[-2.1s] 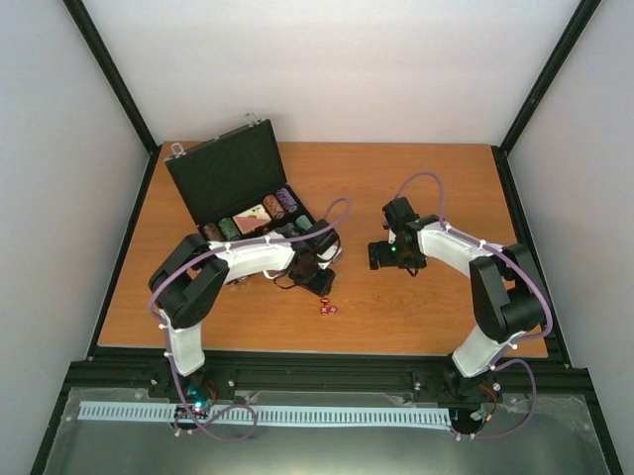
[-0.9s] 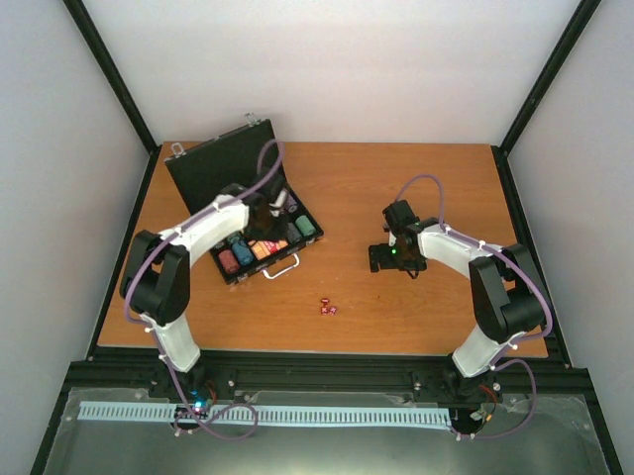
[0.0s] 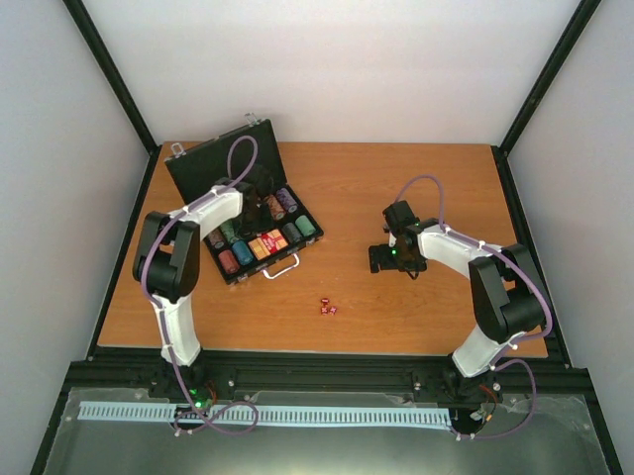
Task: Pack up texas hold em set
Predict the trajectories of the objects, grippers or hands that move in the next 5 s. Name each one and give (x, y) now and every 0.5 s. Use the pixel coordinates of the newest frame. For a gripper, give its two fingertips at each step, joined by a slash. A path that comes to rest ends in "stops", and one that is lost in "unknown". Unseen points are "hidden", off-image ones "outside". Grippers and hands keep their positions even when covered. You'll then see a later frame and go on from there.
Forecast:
robot's left gripper: (256, 232)/(261, 231) (255, 233)/(259, 231) (258, 230)/(263, 228) (261, 227)/(267, 225) (260, 227)/(274, 222) (248, 223)/(272, 218) (305, 276)/(328, 284) (318, 295)/(341, 304) (314, 297)/(329, 302) (315, 299)/(323, 302) (311, 299)/(322, 303)

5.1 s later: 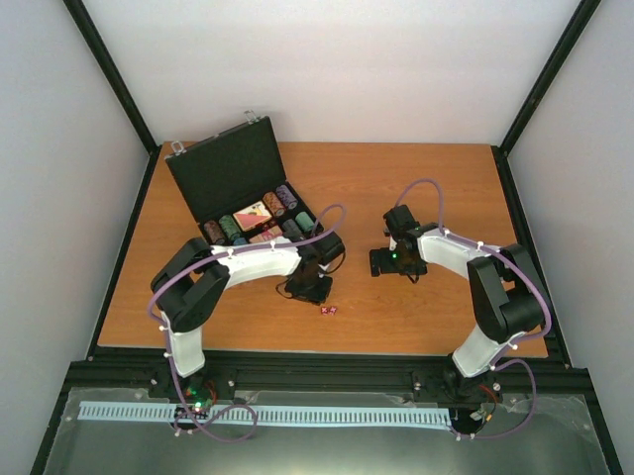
red die: (316, 301) hidden hidden hidden hidden hidden hidden hidden hidden (260, 229) hidden
robot's left gripper: (311, 301)/(320, 304) (311, 303)/(316, 305) (304, 277)/(309, 279) (257, 238)/(263, 238) (257, 228)/(262, 227) (256, 225)/(260, 224) (256, 225)/(260, 224) (256, 230)/(262, 229) (256, 230)/(266, 228) (251, 229)/(272, 225) (260, 227)/(286, 227)

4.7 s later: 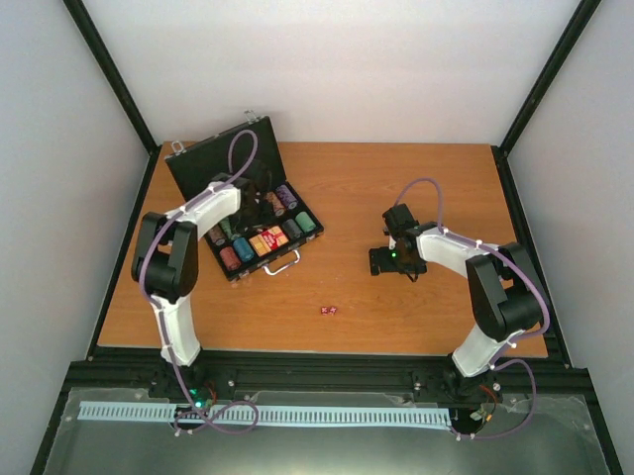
robot's left gripper: (245, 228)/(270, 224) (297, 270)/(320, 279) (318, 296)/(336, 312) (316, 299)/(332, 317) (318, 305)/(328, 318) (323, 311)/(328, 317) (320, 307)/(324, 311) (273, 233)/(279, 233) (249, 230)/(254, 228) stops

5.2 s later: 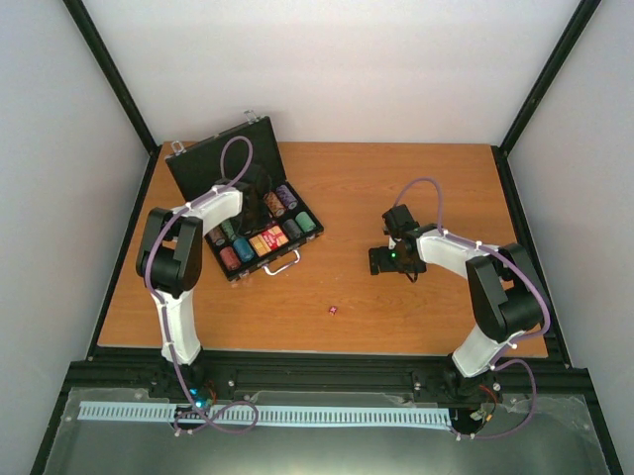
robot's left gripper: (253, 231)/(258, 229) (249, 233)/(259, 229) (244, 232)/(258, 228) (247, 232)/(260, 228) (244, 232)/(258, 228) (242, 225)/(265, 219) (298, 277)/(329, 291) (328, 294)/(351, 313) (328, 303)/(342, 314) (331, 309)/(337, 314) (332, 312)/(336, 314)

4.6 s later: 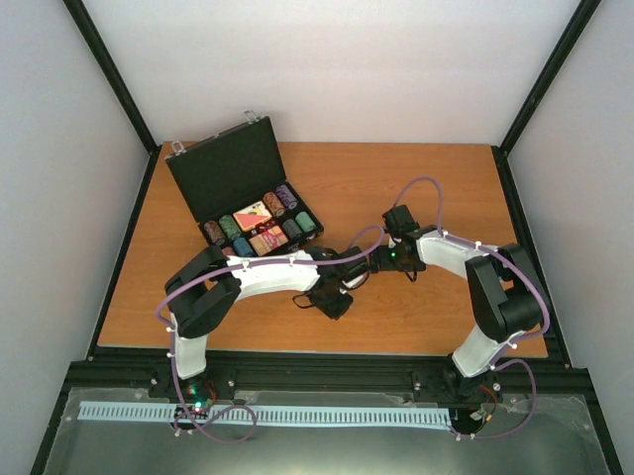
robot's left gripper: (331, 309)/(337, 314) (332, 311)/(335, 314) (287, 260)/(291, 261) (251, 221)/(255, 219) (247, 233)/(251, 231) (248, 232)/(251, 230) (254, 228)/(258, 226) (248, 232)/(251, 230) (248, 235)/(252, 233) (246, 234)/(256, 230) (233, 224)/(263, 211)

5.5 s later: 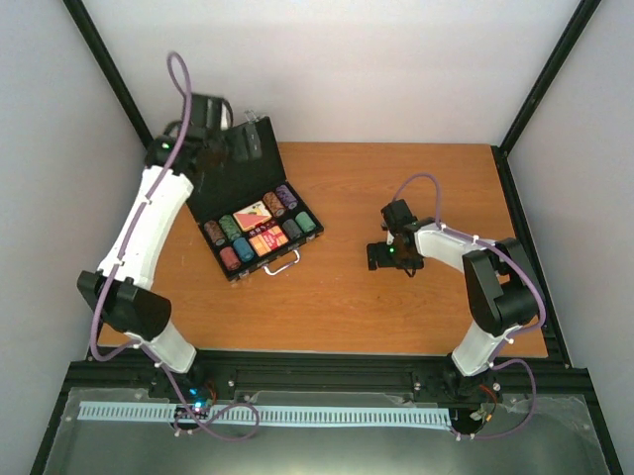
black poker case: (244, 199) (244, 199) (244, 199) (244, 199) (250, 210) (257, 222) (261, 228) stops
robot's left gripper: (219, 150)/(257, 142) (198, 110)/(233, 103) (207, 121)/(237, 112) (213, 135)/(240, 127) (269, 176)/(294, 171) (253, 185)/(282, 179) (210, 177)/(231, 164) (205, 182)/(215, 174) (213, 190)/(213, 190) (214, 197)/(214, 197) (215, 199)/(215, 199)
robot's right gripper: (371, 264)/(403, 264) (369, 262)/(402, 263) (370, 264)/(403, 264) (372, 261)/(405, 262) (375, 256)/(409, 257) (367, 251)/(400, 253) (318, 242)/(348, 242) (274, 266)/(302, 266) (244, 266)/(257, 272) (241, 269)/(247, 273) (247, 283)/(247, 283)

